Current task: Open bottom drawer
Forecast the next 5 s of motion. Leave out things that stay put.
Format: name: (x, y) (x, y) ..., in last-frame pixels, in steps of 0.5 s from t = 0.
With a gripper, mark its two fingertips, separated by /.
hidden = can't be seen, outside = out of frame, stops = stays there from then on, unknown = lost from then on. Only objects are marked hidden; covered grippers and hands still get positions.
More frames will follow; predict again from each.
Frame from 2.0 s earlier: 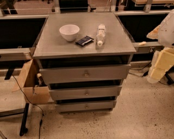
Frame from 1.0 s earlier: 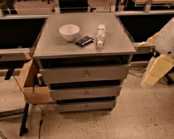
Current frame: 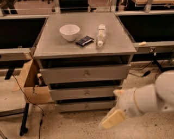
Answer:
robot gripper with yellow fingers: (114, 92)/(101, 127) (109, 97)/(95, 132) (105, 99)/(89, 130) (97, 104)/(81, 128) (92, 108)/(76, 125) (91, 111)/(75, 124) (90, 113)/(74, 126) (94, 111)/(77, 123) (97, 109)/(82, 121) (101, 106)/(88, 118) (105, 103)/(94, 116)

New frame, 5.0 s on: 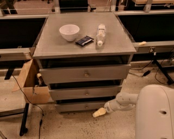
robot gripper with yellow fingers: (105, 103)/(94, 116) (105, 103)/(93, 115) (104, 103)/(93, 114) (102, 100)/(91, 113) (101, 99)/(91, 112) (101, 99)/(91, 111) (102, 99)/(92, 112) (103, 98)/(93, 112) stops

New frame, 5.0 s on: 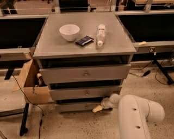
robot gripper with yellow fingers: (103, 97)/(93, 111) (100, 101)/(95, 108) (98, 102)/(96, 107) (98, 104)/(97, 106) (98, 104)/(98, 107) (99, 104)/(98, 107) (100, 105)/(99, 108) (103, 103)/(99, 113) (107, 101)/(100, 118) stops

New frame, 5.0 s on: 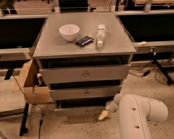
gray wooden drawer with knob: (86, 107) (86, 107) (86, 107) (86, 108) (86, 109) (86, 110) (86, 110) (86, 110) (86, 110) (86, 112) (86, 112)
robot gripper with yellow fingers: (106, 102)/(99, 119) (105, 103)/(99, 118) (103, 103)/(98, 118) (101, 105)/(98, 116) (100, 109)/(99, 113) (101, 110)/(100, 115) (101, 110)/(100, 115) (102, 110)/(101, 118) (103, 110)/(101, 120) (103, 112)/(102, 120) (103, 113)/(102, 121)

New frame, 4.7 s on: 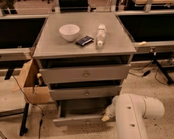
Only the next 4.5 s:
robot gripper with yellow fingers: (103, 113)/(102, 120) (103, 113)/(102, 122) (103, 113)/(102, 123) (104, 112)/(102, 127) (104, 113)/(102, 127) (103, 115)/(102, 125) (103, 117)/(102, 125) (103, 118)/(103, 126) (103, 117)/(103, 128) (104, 117)/(103, 131)

